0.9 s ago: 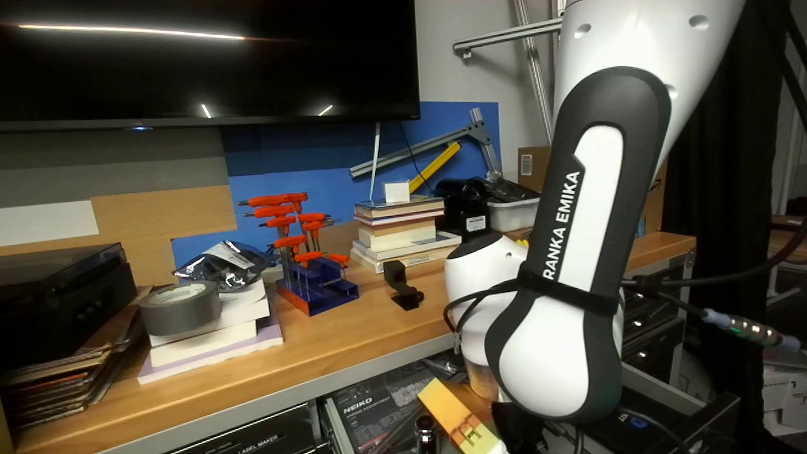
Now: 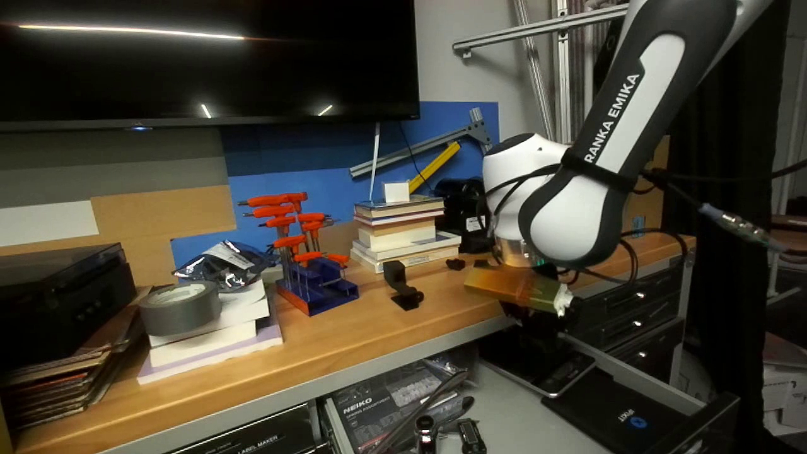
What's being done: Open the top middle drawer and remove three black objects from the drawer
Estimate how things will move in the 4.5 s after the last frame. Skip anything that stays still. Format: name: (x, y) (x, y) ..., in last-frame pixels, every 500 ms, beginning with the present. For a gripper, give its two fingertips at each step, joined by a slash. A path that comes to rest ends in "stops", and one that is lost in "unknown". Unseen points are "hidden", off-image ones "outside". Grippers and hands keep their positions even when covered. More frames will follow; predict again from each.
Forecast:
black cube-shaped block: (540, 349) (528, 277) (518, 267) (512, 268) stops
gripper: (556, 344)/(530, 336) (540, 281)/(517, 278) (530, 275)/(509, 273) (522, 274)/(503, 273) (530, 271)/(498, 273) (537, 265)/(499, 273) (551, 253)/(512, 267) (570, 267)/(532, 285) (580, 276)/(548, 288) (589, 250)/(558, 258)

